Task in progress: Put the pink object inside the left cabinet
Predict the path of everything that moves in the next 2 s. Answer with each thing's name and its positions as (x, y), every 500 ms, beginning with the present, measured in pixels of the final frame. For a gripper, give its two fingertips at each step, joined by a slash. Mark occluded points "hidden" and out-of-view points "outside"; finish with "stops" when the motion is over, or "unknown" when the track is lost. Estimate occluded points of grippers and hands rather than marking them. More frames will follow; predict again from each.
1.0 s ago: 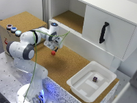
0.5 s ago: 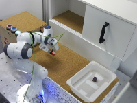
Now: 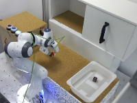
pinkish-red die: (53, 53) (53, 53) (53, 52) (55, 40) (58, 28)
gripper: (55, 52)/(50, 49) (56, 53)/(51, 50) (55, 51)/(52, 50) (56, 44)/(54, 43) (58, 26)/(55, 25)

